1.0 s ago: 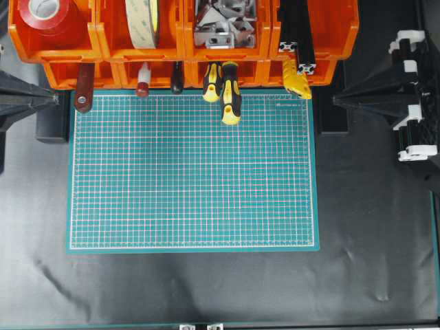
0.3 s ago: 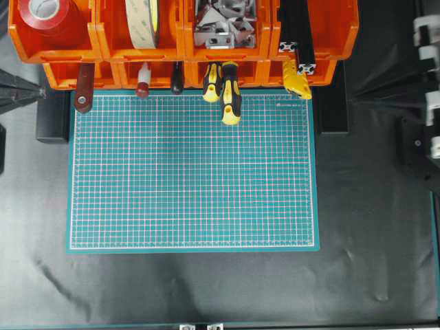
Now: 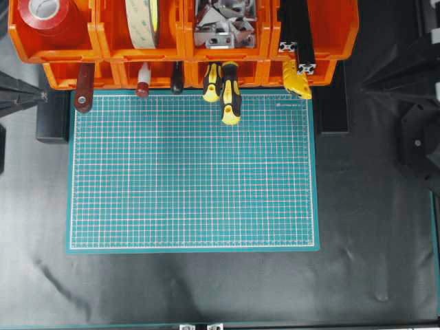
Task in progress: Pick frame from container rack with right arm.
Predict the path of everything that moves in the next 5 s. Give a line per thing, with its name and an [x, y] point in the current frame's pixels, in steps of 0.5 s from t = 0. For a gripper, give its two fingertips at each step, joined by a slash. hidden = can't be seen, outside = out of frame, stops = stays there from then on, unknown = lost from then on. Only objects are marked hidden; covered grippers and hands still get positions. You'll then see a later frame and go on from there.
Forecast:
black aluminium extrusion frame: [302, 34] [302, 34] [302, 34] [302, 34] [302, 34] [302, 34] [304, 35] [314, 46] [298, 104] [262, 191] [229, 209]
robot's left gripper: [32, 81]/[31, 88] [34, 89]/[33, 96] [31, 88]/[30, 96] [32, 89]/[31, 96] [33, 88]/[32, 95] [32, 81]/[31, 88] [24, 78]/[23, 85] [19, 76]/[18, 83] [14, 77]/[14, 84] outside outside
robot's right gripper: [366, 91]/[365, 82] [325, 95]/[325, 86] [331, 84]/[334, 73] [310, 115]/[320, 59] [303, 95]/[317, 43] [291, 84]/[302, 36] [297, 80]/[302, 56] [314, 86]/[320, 64] [308, 173]/[311, 161] [271, 260]/[266, 255] [242, 255]/[231, 251]

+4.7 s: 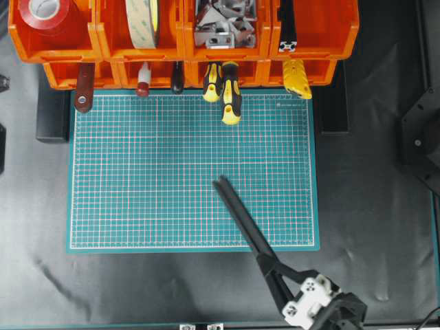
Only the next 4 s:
black aluminium extrusion frame: [247, 225] [216, 199] [193, 177] [199, 171] [201, 175] [204, 176] stops
robot's right gripper: [264, 269]/[256, 266] [226, 233]/[214, 228] [204, 195]/[193, 187] [209, 190]/[198, 181] [215, 201]/[201, 188] [229, 219]/[203, 191] [228, 238]/[213, 198] [241, 223]/[241, 168] [300, 189]/[299, 130]

